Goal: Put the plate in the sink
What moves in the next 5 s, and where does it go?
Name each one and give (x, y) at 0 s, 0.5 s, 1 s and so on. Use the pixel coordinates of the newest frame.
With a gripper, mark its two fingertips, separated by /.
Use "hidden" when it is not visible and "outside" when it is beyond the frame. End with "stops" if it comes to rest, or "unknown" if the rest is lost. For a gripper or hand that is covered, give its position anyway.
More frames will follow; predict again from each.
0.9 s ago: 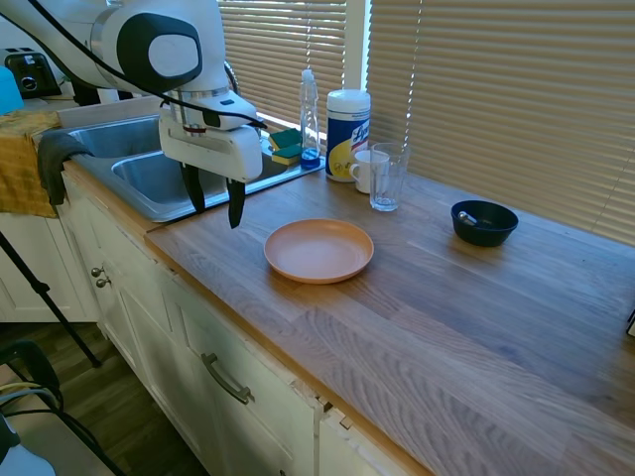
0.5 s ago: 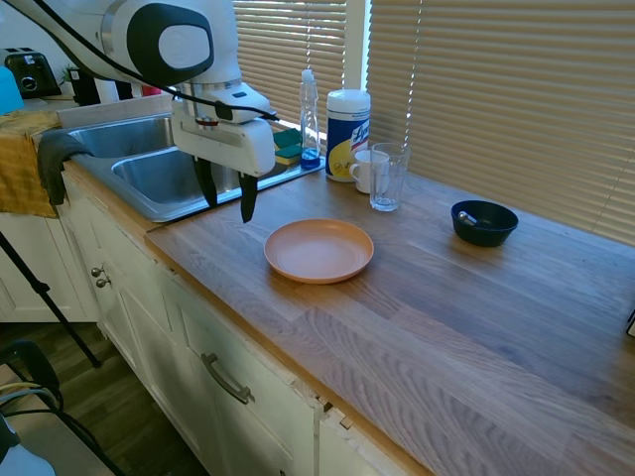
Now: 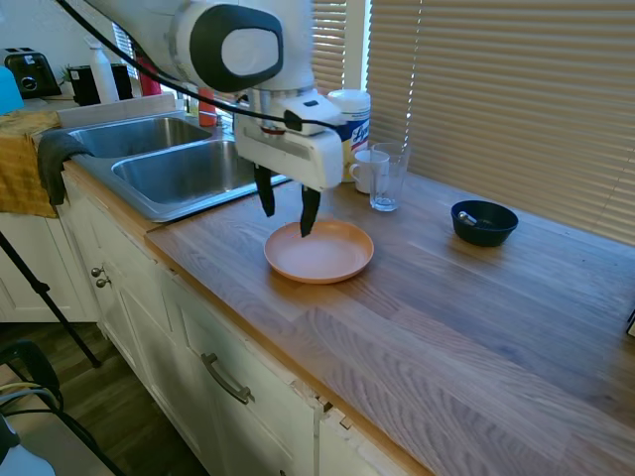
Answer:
orange plate: (319, 251) (319, 251) (319, 251) (318, 250) (316, 249) (314, 247) (293, 224) (263, 190) (232, 156) (211, 169) (203, 182)
gripper: (312, 234)/(280, 215) (365, 271)/(333, 247) (370, 282)/(339, 253) (366, 283)/(339, 257) (356, 274)/(343, 261) (349, 268)/(347, 267) (345, 254)/(345, 254) (314, 192)/(314, 192) (261, 149)/(261, 149) (226, 151)/(226, 151) (225, 177)/(225, 177)

